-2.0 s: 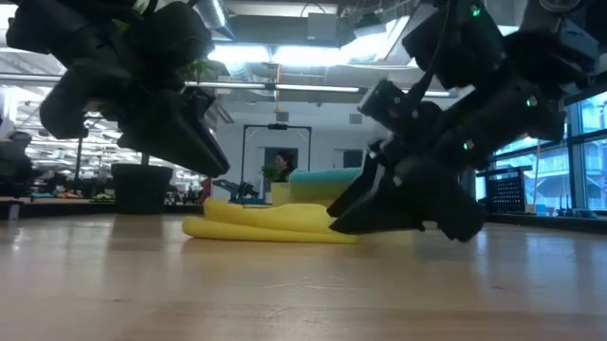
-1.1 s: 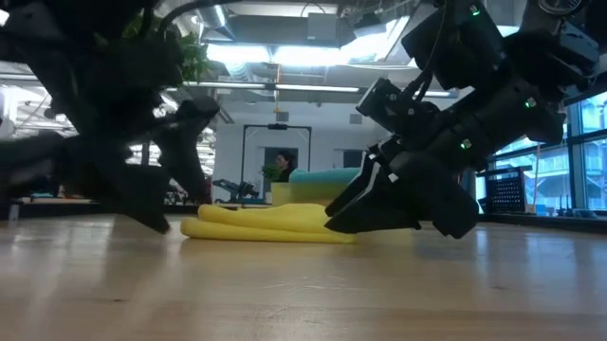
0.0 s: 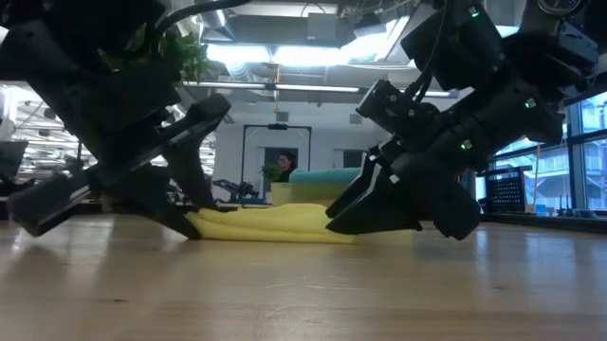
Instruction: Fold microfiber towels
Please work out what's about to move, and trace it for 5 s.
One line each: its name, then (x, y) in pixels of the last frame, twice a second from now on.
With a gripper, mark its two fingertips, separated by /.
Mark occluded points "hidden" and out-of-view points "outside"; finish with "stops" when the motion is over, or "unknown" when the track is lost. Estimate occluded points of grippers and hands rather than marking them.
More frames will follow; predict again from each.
yellow microfiber towel: (273, 224) (276, 215) (279, 207) (283, 199) (285, 194) (281, 202) (247, 197) (257, 192) (252, 200) (221, 171) (216, 170)
robot's left gripper: (210, 234)/(191, 251) (209, 234)/(209, 234) (226, 178)/(226, 178) (241, 171)/(241, 171) (247, 161)/(247, 161) (203, 187)/(203, 187) (151, 186)/(151, 186) (131, 152)/(131, 152) (184, 179)/(184, 179) (147, 161)/(147, 161) (106, 193)/(106, 193)
robot's right gripper: (329, 231)/(329, 215) (326, 156)/(320, 149) (377, 225)/(360, 195) (368, 237)/(353, 205) (360, 223)/(352, 197) (358, 214)/(358, 213) (333, 193)/(333, 193) (364, 164)/(363, 164) (334, 172)/(333, 172) (332, 171)/(332, 172) (303, 155)/(303, 156)

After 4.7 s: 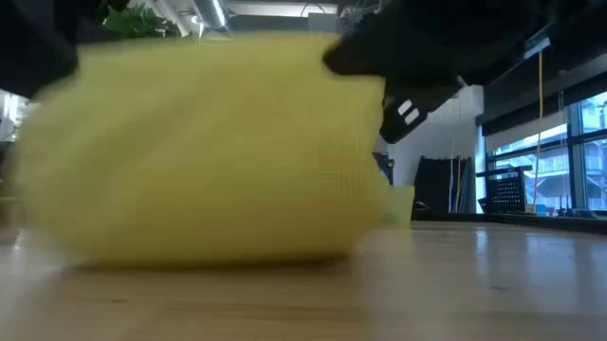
yellow microfiber towel: (204, 153) (223, 182) (248, 204) (287, 198) (287, 175) (271, 188) (255, 201) (249, 207) (250, 207) (257, 204) (271, 201)
robot's left gripper: (70, 74)/(70, 74) (128, 209)/(128, 209) (203, 173)/(203, 173) (232, 187)/(232, 187) (103, 210)/(103, 210) (114, 77)/(101, 73) (209, 130)/(169, 116) (215, 154)/(174, 136) (198, 194)/(157, 187) (176, 195)/(162, 194) (205, 192)/(205, 192)
robot's right gripper: (330, 87)/(329, 89) (308, 195)/(308, 195) (340, 165)/(340, 165) (345, 177)/(345, 177) (379, 149)/(379, 150) (320, 177)/(320, 177) (323, 180)/(323, 181) (324, 181)/(324, 182) (326, 184)/(326, 185) (328, 183)/(328, 184) (322, 185)/(322, 185)

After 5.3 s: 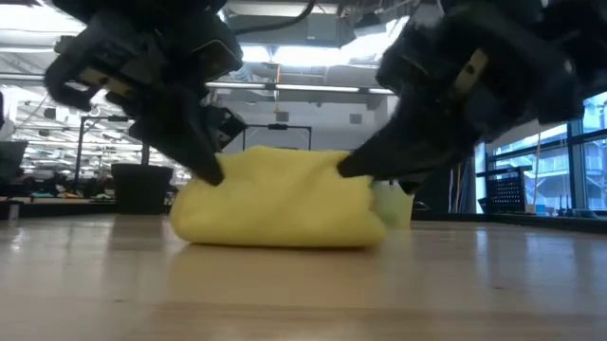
yellow microfiber towel: (280, 200) (286, 203) (277, 206) (255, 190) (255, 195) (260, 208) (266, 220) (278, 217) (285, 217) (285, 217) (286, 222)
robot's left gripper: (215, 186)/(215, 186) (239, 187)/(239, 187) (239, 194)/(239, 194) (202, 185)/(202, 185) (170, 188)/(170, 188) (205, 198)/(205, 198) (209, 203)/(202, 198) (219, 171)/(211, 164) (221, 160)/(213, 153) (222, 159)/(213, 152) (234, 108)/(224, 99)
robot's right gripper: (336, 173)/(336, 173) (347, 182)/(347, 182) (331, 196)/(331, 196) (333, 182)/(333, 182) (304, 169)/(304, 169) (326, 199)/(327, 200) (328, 194)/(328, 196) (345, 181)/(345, 190) (372, 163)/(366, 184) (371, 67)/(358, 100) (326, 134)/(315, 156)

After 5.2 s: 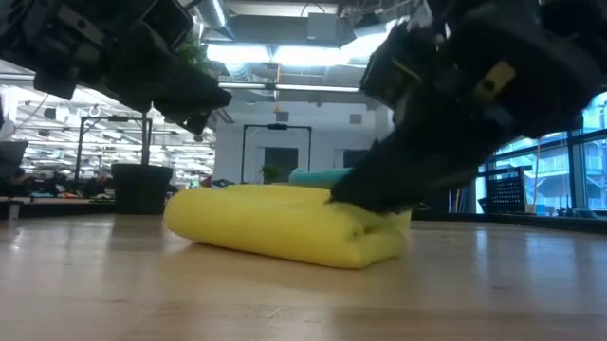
yellow microfiber towel: (286, 225) (292, 227) (292, 227) (292, 227) (294, 227) (303, 226) (313, 202) (322, 177) (324, 161) (321, 152) (323, 138)
robot's left gripper: (227, 100)/(216, 90) (221, 167)/(202, 174) (259, 147)/(206, 179) (262, 194)/(210, 251) (262, 202)/(216, 252) (255, 219)/(232, 244) (277, 197)/(277, 197) (295, 137)/(295, 137) (281, 143)/(280, 143) (293, 118)/(293, 118) (273, 126)/(273, 126)
robot's right gripper: (336, 192)/(326, 208) (348, 226)/(337, 237) (349, 228)/(338, 238) (349, 228)/(337, 238) (349, 228)/(337, 238) (332, 188)/(322, 206) (364, 63)/(339, 91) (379, 81)/(344, 108) (320, 65)/(320, 81) (341, 141)/(348, 135) (353, 137)/(352, 132)

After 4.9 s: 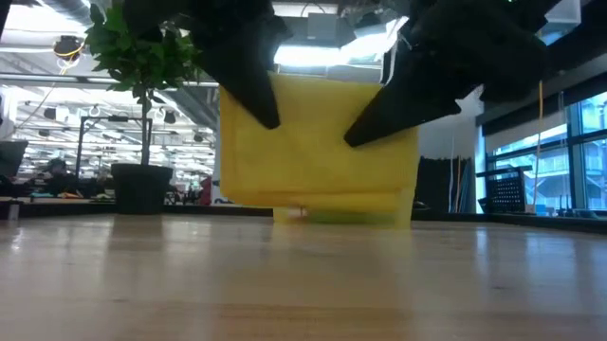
yellow microfiber towel: (319, 144) (342, 113) (340, 124) (336, 151) (334, 155) (333, 160) (333, 164) (336, 163) (338, 163) (337, 166) (337, 172)
robot's left gripper: (273, 125)/(273, 125) (305, 118)/(305, 118) (316, 118)/(316, 118) (315, 142)/(315, 142) (314, 149)/(314, 149) (309, 173)/(309, 173) (310, 175)/(309, 178) (309, 150)/(304, 158) (334, 101)/(333, 102) (328, 137)/(329, 137) (327, 181)/(329, 183)
robot's right gripper: (350, 142)/(350, 135) (368, 99)/(368, 99) (357, 115)/(358, 115) (352, 149)/(353, 149) (352, 159)/(352, 158) (352, 171)/(352, 169) (356, 181)/(354, 177) (369, 167)/(365, 152) (349, 92)/(347, 95) (354, 138)/(355, 139) (346, 179)/(347, 179)

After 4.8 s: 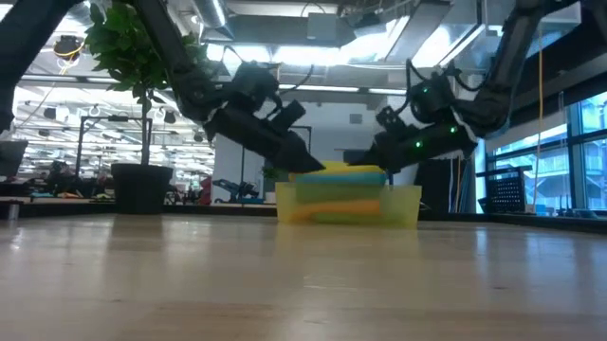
robot's left gripper: (327, 169)/(329, 170) (328, 180)/(330, 182) (319, 123)/(321, 123) (259, 22)/(258, 18) outside (148, 14)/(142, 7) (163, 71)/(157, 66) (160, 76)/(154, 72) stops
robot's right gripper: (345, 166)/(347, 167) (346, 183)/(348, 184) (354, 136)/(355, 137) (394, 56)/(391, 60) outside/(473, 3) (496, 18)/(491, 23) (472, 88)/(469, 90) stops

